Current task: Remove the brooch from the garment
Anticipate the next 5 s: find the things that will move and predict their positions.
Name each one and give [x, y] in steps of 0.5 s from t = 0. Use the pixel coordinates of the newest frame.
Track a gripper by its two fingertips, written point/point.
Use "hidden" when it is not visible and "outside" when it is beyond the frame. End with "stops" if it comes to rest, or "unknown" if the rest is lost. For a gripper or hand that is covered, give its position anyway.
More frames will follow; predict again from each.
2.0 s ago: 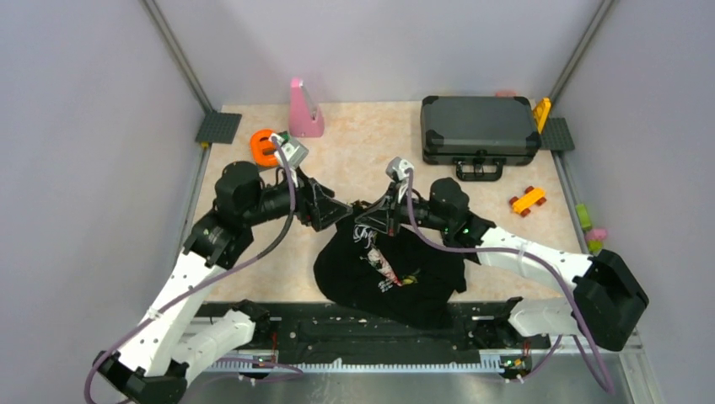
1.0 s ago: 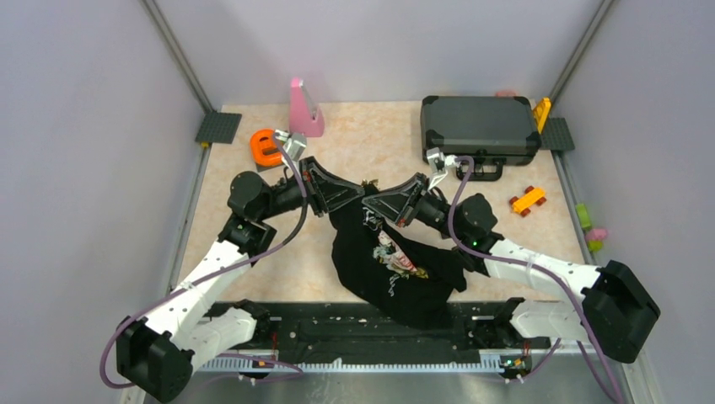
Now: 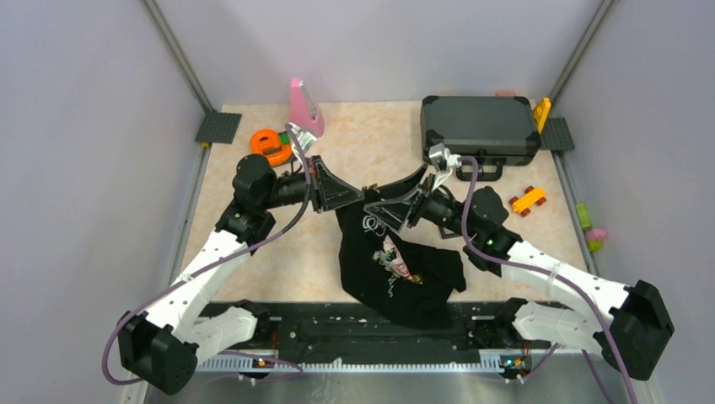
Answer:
robot's left gripper: [363, 193]/[363, 193] [364, 199]/[364, 199] [364, 202]/[364, 202] [364, 200]/[364, 200] [364, 197]/[364, 197] [363, 200]/[363, 200] [363, 200]/[363, 200] [364, 202]/[364, 202] [365, 205]/[365, 205] [361, 203]/[368, 215] [375, 214]/[377, 216]
robot's right gripper: [365, 204]/[372, 189] [372, 199]/[379, 182] [367, 205]/[369, 199] [369, 197]/[369, 195] [368, 195]/[369, 194] [365, 206]/[367, 198] [376, 204]/[380, 191] [375, 199]/[380, 188] [374, 196]/[374, 196] [381, 186]/[381, 185] [382, 180]/[382, 180]

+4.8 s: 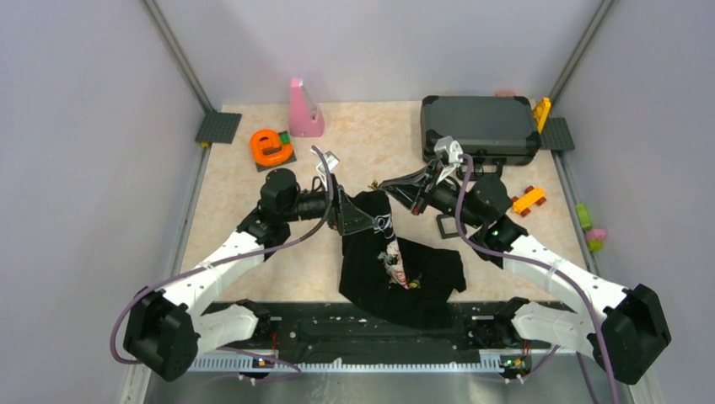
black floral-print T-shirt: [394, 268] [393, 263] [372, 239] [282, 147] [269, 178] stops
small gold brooch: [375, 185] [387, 189] [404, 198] [416, 193] [388, 199] [375, 199] stops
robot's left gripper: [368, 210]/[377, 221] [371, 215]/[371, 215] [323, 176]/[323, 176] [271, 86]/[271, 86] [302, 184]/[319, 176] [354, 199]/[355, 205] [365, 198]/[365, 198] [371, 197]/[370, 197] stops
robot's right gripper: [382, 182]/[382, 182] [387, 180]/[388, 180] [406, 195]/[406, 194] [420, 187]/[420, 187] [394, 191]/[394, 191] [380, 190]/[381, 190] [381, 191]/[381, 192] [381, 192]/[381, 192] [379, 197]/[380, 197] [379, 200]/[381, 199] [392, 194]/[395, 191]

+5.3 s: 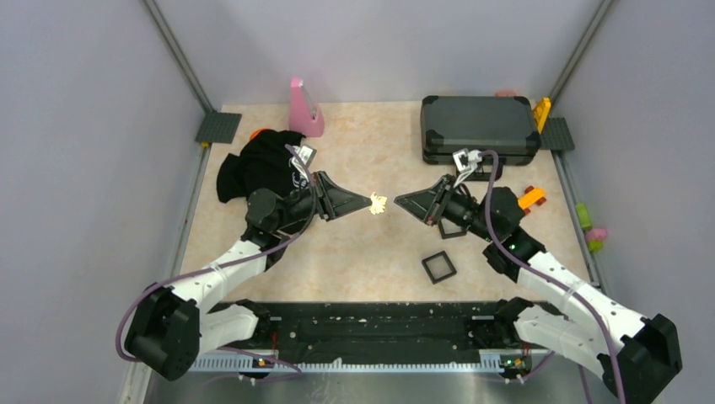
small gold brooch: [378, 203] [378, 204] [375, 208] [376, 208] [379, 225] [382, 224] [381, 216] [377, 204] [378, 204] stops
robot's left gripper: [371, 200]/[371, 200] [372, 201]/[372, 201] [370, 202]/[370, 202] [371, 203]/[371, 203] [376, 215]/[376, 215] [377, 218]/[377, 218] [377, 208]/[377, 208] [370, 197]/[370, 197] [373, 198]/[373, 198] stops
robot's right gripper: [395, 198]/[396, 198] [381, 215]/[381, 215] [375, 221]/[375, 220] [374, 222]/[376, 219] [369, 217]/[372, 215] [370, 207]/[376, 205] [384, 205]/[389, 200] [389, 202]/[391, 198] [383, 205]/[385, 199] [378, 206]/[379, 202] [378, 207]/[379, 205]

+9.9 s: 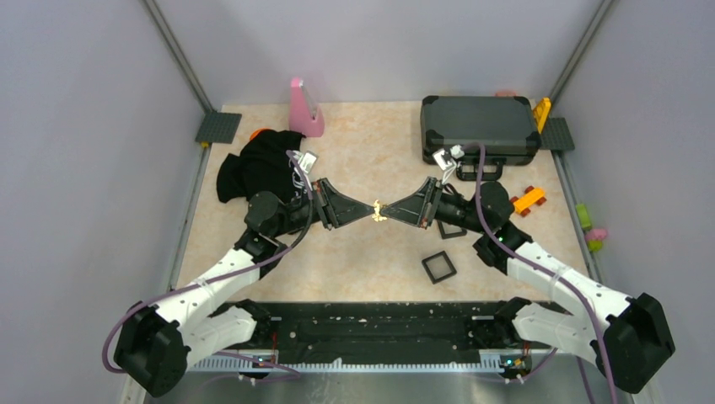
small gold brooch: [378, 211] [382, 218] [373, 207] [367, 208] [367, 211] [367, 216] [364, 222] [360, 223] [359, 225] [357, 225] hidden
robot's left gripper: [374, 209]/[374, 209] [375, 214]/[375, 214] [364, 205]/[364, 205] [362, 213]/[362, 213] [363, 217]/[363, 217] [361, 209]/[366, 227] [357, 214]/[366, 241] [359, 212]/[369, 244] [361, 211]/[370, 239] [362, 211]/[369, 234] [353, 212]/[363, 232]
robot's right gripper: [381, 208]/[382, 208] [386, 201]/[388, 199] [396, 188]/[402, 197] [381, 201]/[385, 212] [370, 203]/[373, 210] [372, 207]/[372, 207] [366, 215]/[366, 215] [362, 215]/[362, 215] [361, 218]/[361, 218] [360, 217]/[361, 217] [379, 215]/[388, 215]

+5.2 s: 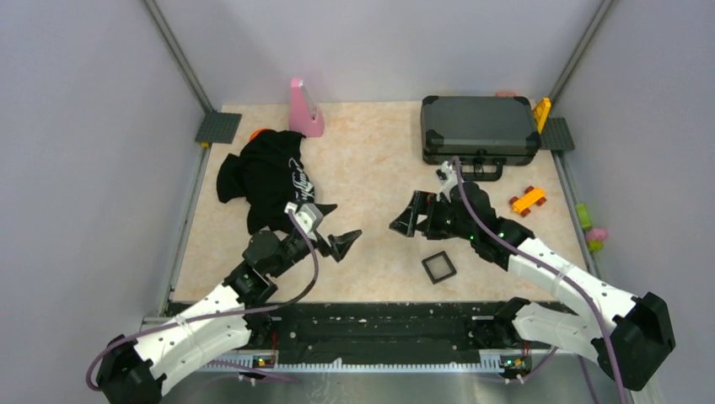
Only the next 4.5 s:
black square display frame: [451, 225] [451, 225] [451, 225] [451, 225] [451, 225] [451, 225] [452, 225] [453, 225] [453, 225] [433, 228]
robot's left gripper: [339, 206]/[361, 230] [321, 233]/[349, 239] [319, 247]/[348, 250] [331, 246]/[354, 247] [337, 249]/[352, 250] [339, 248]/[352, 249] [336, 244]/[350, 246] [334, 244]/[347, 246] [335, 244]/[348, 246] [341, 243]/[353, 246]
robot's right gripper: [391, 224]/[414, 226] [437, 214]/[468, 219] [448, 213]/[477, 222] [447, 213]/[475, 220] [445, 213]/[474, 220] [440, 218]/[469, 223] [436, 226]/[465, 227] [439, 226]/[468, 225] [439, 224]/[464, 222] [427, 225]/[447, 224]

